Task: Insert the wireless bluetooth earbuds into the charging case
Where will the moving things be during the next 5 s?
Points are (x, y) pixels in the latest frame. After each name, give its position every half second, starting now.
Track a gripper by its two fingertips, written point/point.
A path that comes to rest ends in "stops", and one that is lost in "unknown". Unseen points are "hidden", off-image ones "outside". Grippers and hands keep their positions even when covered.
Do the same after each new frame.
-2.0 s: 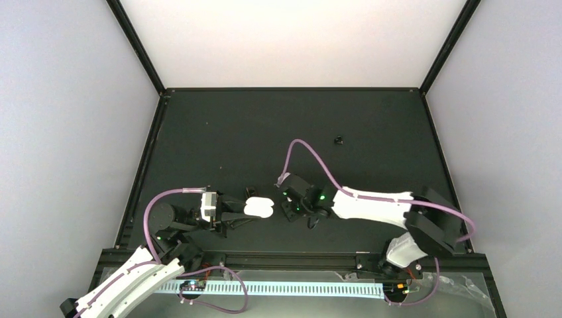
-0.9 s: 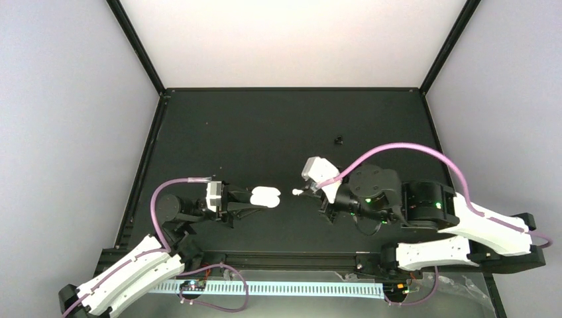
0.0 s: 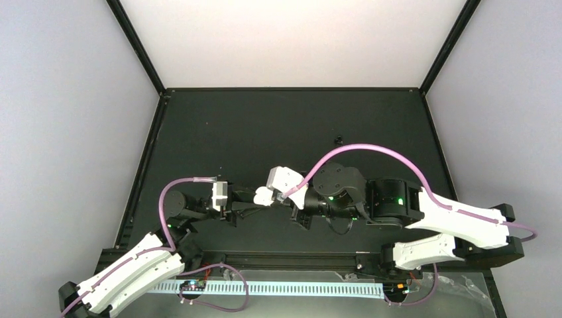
white charging case: (268, 197) (269, 199) (269, 201) (271, 203) (274, 206) stops
left gripper: (267, 198)/(266, 208) (268, 200)/(267, 211) (268, 202)/(267, 213) (270, 204)/(269, 215) (273, 207)/(272, 217) (274, 207)/(273, 218) stops
right gripper: (272, 199)/(272, 203) (270, 202)/(270, 206) (270, 203)/(270, 207) (275, 203)/(275, 208) (277, 205)/(277, 209) (272, 207)/(272, 211) (272, 207)/(272, 212) (270, 209)/(270, 213) stops

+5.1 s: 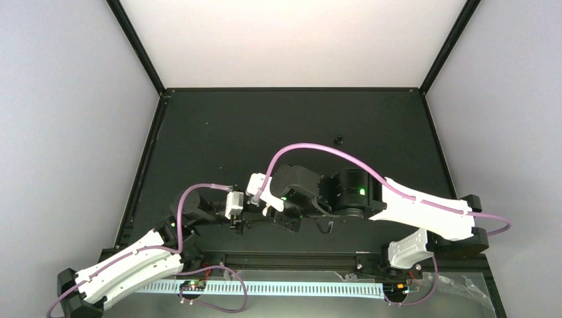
right gripper: (267, 209)/(267, 213) (271, 207)/(272, 211) (267, 206)/(268, 210) (264, 206)/(265, 210) (265, 207)/(266, 210) (273, 205)/(273, 209) (278, 205)/(279, 209) (277, 208)/(278, 212) (280, 204)/(281, 207) (286, 192)/(287, 196) (277, 196)/(278, 200)

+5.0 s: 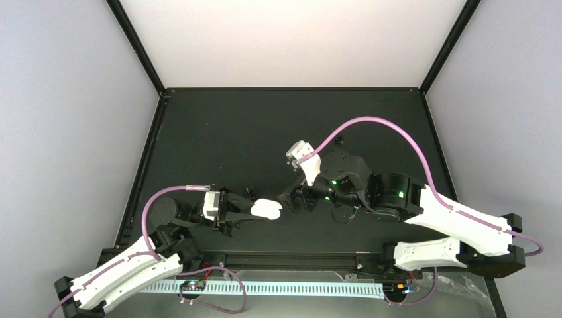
white charging case: (266, 209) (267, 206) (277, 178) (288, 147) (291, 141) (288, 146) (286, 150) stops
left gripper: (264, 208)/(263, 220) (266, 203)/(265, 214) (276, 177)/(276, 186) (287, 144)/(290, 152) (289, 137)/(293, 144) (287, 143)/(291, 149) (276, 138)/(281, 147) (253, 137)/(256, 152) (223, 159)/(220, 178) (219, 162)/(216, 182) (218, 162)/(215, 183)
right gripper: (277, 197)/(278, 200) (282, 195)/(283, 199) (300, 191)/(301, 195) (316, 193)/(317, 195) (319, 194)/(320, 197) (322, 190)/(322, 192) (322, 187)/(323, 190) (298, 187)/(302, 194) (243, 189)/(251, 204) (236, 188)/(245, 203) (240, 189)/(250, 205)

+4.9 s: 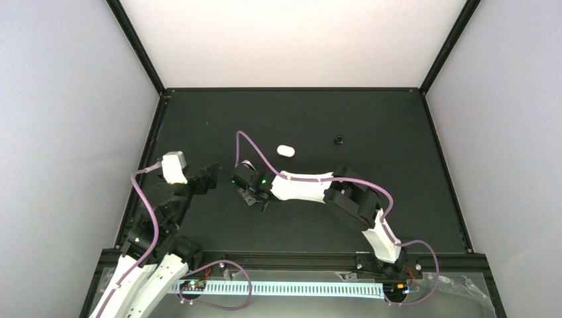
left gripper: (218, 162)/(215, 183) (221, 163)/(218, 183) (224, 165)/(220, 184) (223, 165)/(220, 184) (223, 165)/(220, 184) (223, 165)/(220, 184) (224, 165)/(221, 184) (225, 166)/(221, 184) stops
right gripper: (239, 188)/(249, 204) (245, 188)/(254, 203) (244, 184)/(252, 199) (237, 180)/(247, 195) (249, 186)/(258, 201) (255, 187)/(263, 203) (255, 185)/(263, 202) (250, 186)/(259, 202) (251, 185)/(260, 200) (259, 192)/(269, 206) (258, 182)/(267, 196)

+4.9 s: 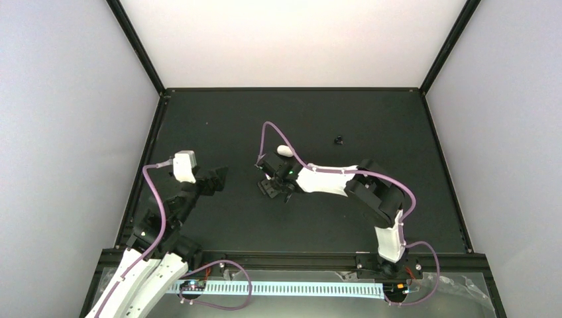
black charging case: hidden hidden hidden (301, 191) (300, 190) (299, 188) (296, 187) (293, 186) (285, 180) (278, 179) (272, 185)
left gripper: (228, 168)/(224, 185) (228, 168)/(224, 186) (230, 168)/(225, 187) (249, 174)/(249, 187) (273, 179)/(275, 188) (292, 181)/(292, 189) (296, 182)/(296, 189) (295, 182)/(295, 189) (288, 177)/(287, 186) (279, 176)/(278, 186) (274, 180)/(273, 192)
right gripper: (258, 183)/(268, 196) (258, 182)/(267, 196) (271, 188)/(280, 202) (291, 189)/(292, 201) (300, 186)/(294, 196) (300, 184)/(294, 194) (297, 183)/(291, 193) (294, 181)/(287, 194) (302, 172)/(288, 193) (304, 166)/(289, 195) (294, 166)/(284, 199)

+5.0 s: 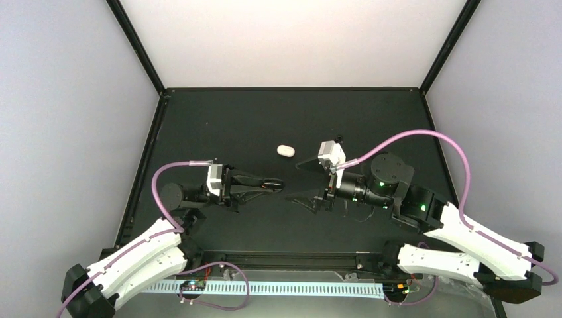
black charging case: (272, 184) (270, 187) (271, 188) (272, 188) (269, 190) (256, 199) stops
left gripper: (274, 180)/(273, 191) (272, 182)/(271, 194) (273, 182)/(272, 195) (274, 183)/(273, 195) (269, 188)/(268, 200) (256, 198)/(255, 210) stops
right gripper: (295, 165)/(284, 199) (286, 172)/(281, 201) (284, 169)/(278, 195) (290, 160)/(279, 185) (306, 149)/(289, 172) (332, 140)/(322, 155) (338, 121)/(332, 135) (332, 120)/(325, 134) (331, 121)/(323, 135) (324, 128)/(320, 143) (321, 130)/(320, 141)

